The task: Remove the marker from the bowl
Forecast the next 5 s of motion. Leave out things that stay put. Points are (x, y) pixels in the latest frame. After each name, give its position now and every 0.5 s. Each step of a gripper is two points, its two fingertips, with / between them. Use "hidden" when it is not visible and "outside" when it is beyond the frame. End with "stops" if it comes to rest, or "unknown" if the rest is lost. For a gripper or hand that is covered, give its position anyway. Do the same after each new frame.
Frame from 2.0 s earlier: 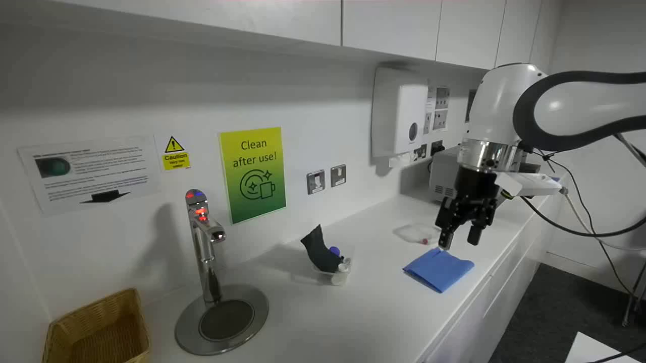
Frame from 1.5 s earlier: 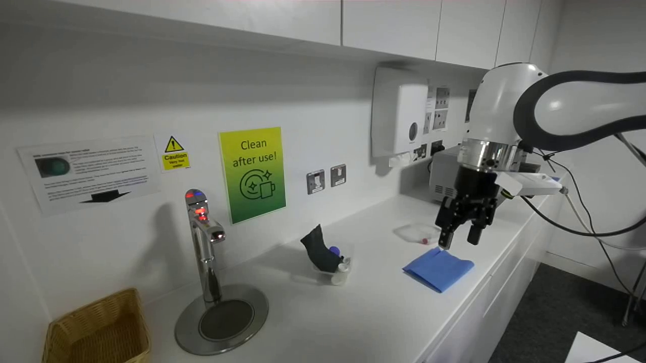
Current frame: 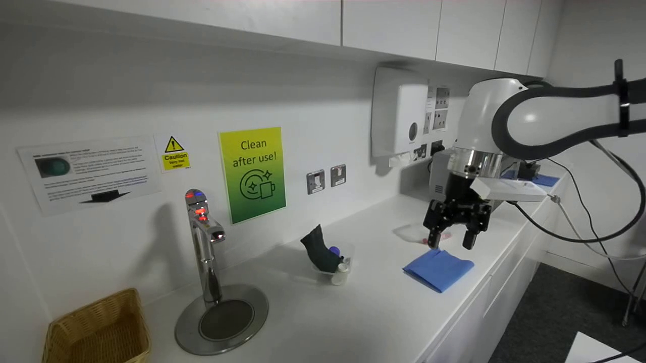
gripper: (464, 247)/(433, 248) (468, 248)/(431, 242) (469, 244)/(432, 232) (469, 244)/(431, 232) (475, 244)/(441, 230) (484, 239)/(458, 225) (492, 231)/(470, 218) (493, 220)/(473, 207) (491, 218)/(471, 206) (493, 223)/(475, 211) (488, 217)/(471, 206)

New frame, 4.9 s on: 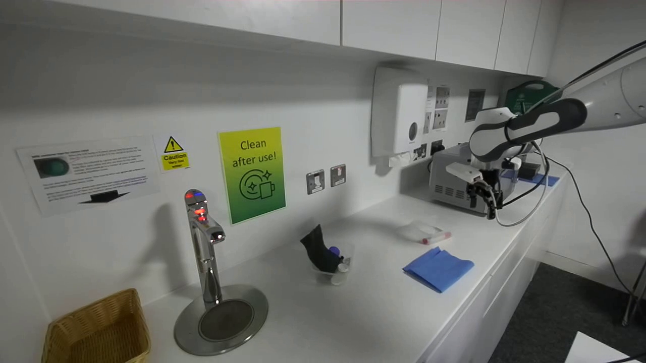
gripper: (490, 218)/(473, 207) (478, 212)/(463, 202) (462, 205)/(446, 195) (445, 206)/(432, 199) (447, 212)/(432, 205) (447, 217)/(433, 211) (449, 222)/(434, 216) (449, 225)/(436, 220) (449, 226)/(437, 221) (449, 226)/(437, 222) (448, 230)/(438, 226)

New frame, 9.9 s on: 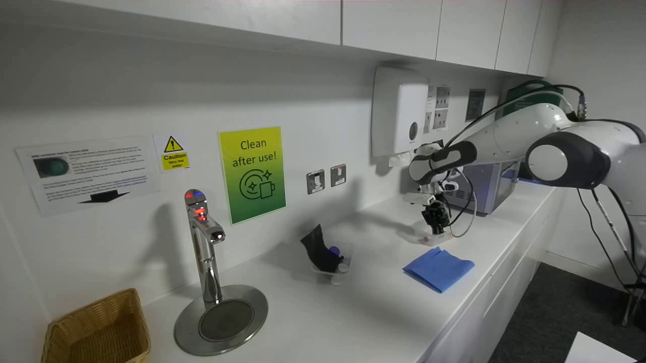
white marker with red cap: (437, 236) (435, 218) (430, 203) (411, 202) (392, 201) (385, 204) (383, 209) (390, 216) (400, 224) (402, 233) (402, 243)
gripper: (441, 237)/(437, 236) (441, 219)/(437, 218) (433, 202)/(429, 201) (417, 199)/(414, 197) (394, 200)/(390, 199) (383, 209)/(379, 208) (383, 215)/(379, 214) (392, 213)/(388, 211) (403, 225)/(398, 224) (405, 235)/(401, 233) (404, 244)/(400, 242)

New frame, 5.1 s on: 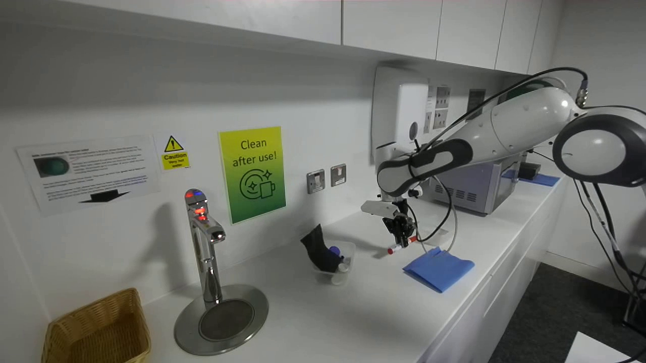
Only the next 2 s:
gripper: (405, 247)/(400, 245) (405, 251)/(401, 250) (409, 251)/(397, 247) (410, 243)/(391, 236) (413, 208)/(394, 199)

